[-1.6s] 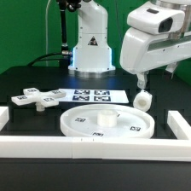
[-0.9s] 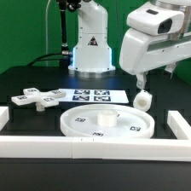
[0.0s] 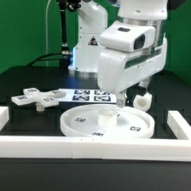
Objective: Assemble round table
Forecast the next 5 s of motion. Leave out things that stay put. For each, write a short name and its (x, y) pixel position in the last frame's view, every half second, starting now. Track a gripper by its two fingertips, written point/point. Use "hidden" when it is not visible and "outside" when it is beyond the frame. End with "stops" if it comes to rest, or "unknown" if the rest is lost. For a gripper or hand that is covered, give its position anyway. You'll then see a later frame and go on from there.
round white tabletop: (107, 123) (107, 123) (107, 123) (107, 123) (107, 123) (112, 125) (122, 127) (126, 127) stops
gripper: (124, 105)/(140, 96) (105, 113)/(118, 103) (100, 119)/(113, 108) (100, 124)/(113, 112) (102, 123)/(110, 116) (102, 123)/(110, 116) (116, 127)/(124, 119) (122, 127)/(129, 119) (119, 125)/(130, 114) (112, 101)/(128, 93) (118, 97)/(135, 90)

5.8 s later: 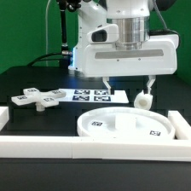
white cylindrical table leg: (143, 100) (143, 100) (143, 100) (143, 100) (143, 100) (143, 100) (143, 100) hidden hidden (140, 85) (142, 91)
gripper: (114, 95)/(143, 93) (117, 94)/(145, 96) (122, 96)/(148, 98) (124, 95)/(150, 98) (122, 94)/(148, 97) (127, 94)/(154, 95) (129, 99)/(155, 100) (129, 102)/(155, 104) (134, 103)/(150, 104) (132, 87)/(149, 86) (134, 91)/(152, 90)

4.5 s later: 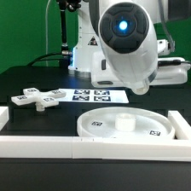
white cylindrical table leg: (140, 85) (142, 91) (144, 72) (143, 75) (138, 78) (131, 81) (130, 85) (128, 90) (127, 95) (126, 96) (125, 98)
gripper: (132, 87)/(149, 86) (134, 91)/(152, 90) (134, 74)/(153, 71) (134, 76)/(153, 73) (127, 72)/(148, 69) (120, 73)/(142, 72) (119, 74)/(140, 73) (119, 83)/(139, 81) (116, 87)/(137, 86) (116, 91)/(136, 90) (113, 91)/(136, 91)

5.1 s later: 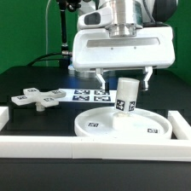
gripper: (110, 92)/(138, 90) (109, 85)/(142, 83) (112, 79)/(145, 77) (119, 81)/(151, 76) (121, 80)/(152, 76) (122, 83)/(152, 80) (119, 85)/(147, 81) (113, 88)/(141, 84) (117, 88)/(135, 86) (117, 88)/(135, 86) (116, 88)/(137, 87)

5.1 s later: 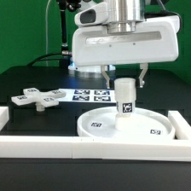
gripper: (115, 88)/(136, 87) (113, 88)/(131, 87) (115, 87)/(125, 88) (128, 87)/(129, 90) (132, 87)/(128, 91) (122, 84)/(126, 89) (116, 84)/(134, 87) (115, 85)/(145, 84) (113, 87)/(145, 83) (115, 89)/(144, 83) (117, 90)/(139, 82)

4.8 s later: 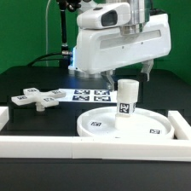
white cylindrical table leg: (127, 100) (127, 100) (127, 100) (127, 100) (128, 101) (126, 101) (123, 102) (124, 102) stops
gripper: (116, 90)/(141, 82) (123, 92)/(137, 84) (125, 94)/(129, 86) (133, 99)/(124, 90) (133, 99)/(120, 91) (129, 98)/(121, 92) (118, 98)/(119, 92) (115, 98)/(127, 93) (114, 97)/(130, 94) (113, 96)/(133, 96) (119, 96)/(136, 98)

